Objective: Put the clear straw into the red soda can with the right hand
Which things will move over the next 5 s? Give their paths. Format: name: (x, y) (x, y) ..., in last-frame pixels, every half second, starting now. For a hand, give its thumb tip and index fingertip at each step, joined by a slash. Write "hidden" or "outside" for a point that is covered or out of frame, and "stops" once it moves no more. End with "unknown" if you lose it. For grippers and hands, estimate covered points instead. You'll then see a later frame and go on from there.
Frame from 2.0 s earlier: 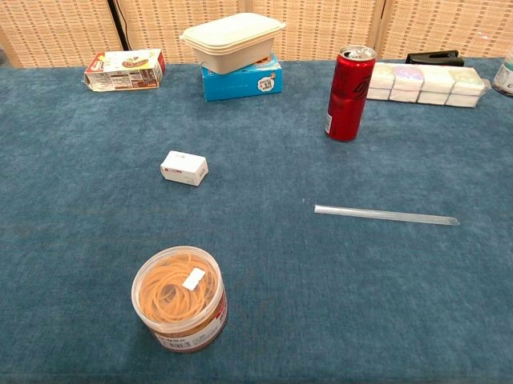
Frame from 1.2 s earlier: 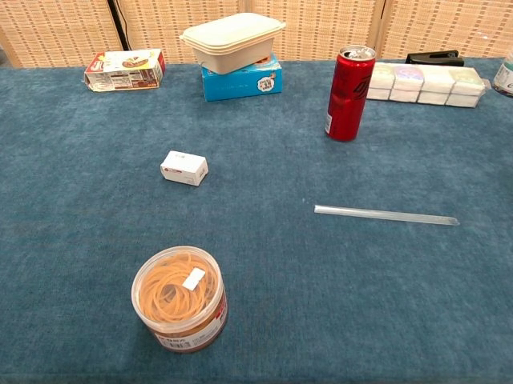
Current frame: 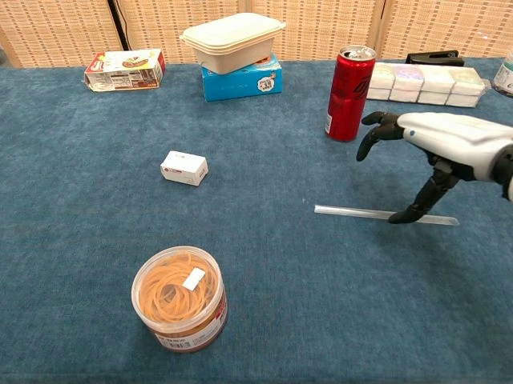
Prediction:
clear straw: (386, 215) (386, 215) (386, 215) (386, 215) (386, 215) (386, 213) (387, 211) (385, 203) (385, 171) (403, 74) (395, 0)
right robot hand: (390, 220)/(359, 159) (354, 212)/(337, 176) (348, 215)/(336, 187) (345, 219)/(334, 193) (346, 221)/(337, 198) (348, 215)/(341, 203) (347, 218)/(343, 208) (347, 211)/(344, 201) (356, 171)/(352, 160) (379, 102)/(374, 90) outside

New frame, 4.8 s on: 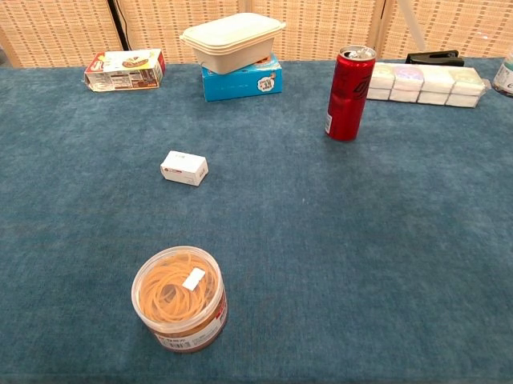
clear straw: (403, 0) (380, 0) (357, 0) (342, 0) (334, 0) (333, 0) (339, 0) (345, 0) (350, 0) stops

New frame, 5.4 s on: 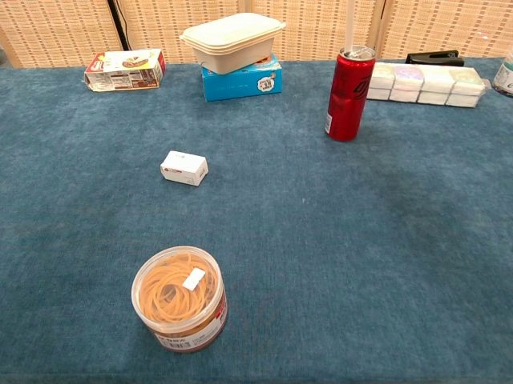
clear straw: (351, 0) (351, 2) (352, 9) (353, 20) (352, 33) (351, 46) (349, 56) (348, 64) (347, 71) stops
right robot hand: outside outside outside outside (356, 8)/(354, 4) (355, 15)/(353, 11) (354, 26)/(352, 20) (353, 31)/(348, 25) (355, 24)/(348, 15) (376, 12)/(370, 0) (401, 14)/(389, 0)

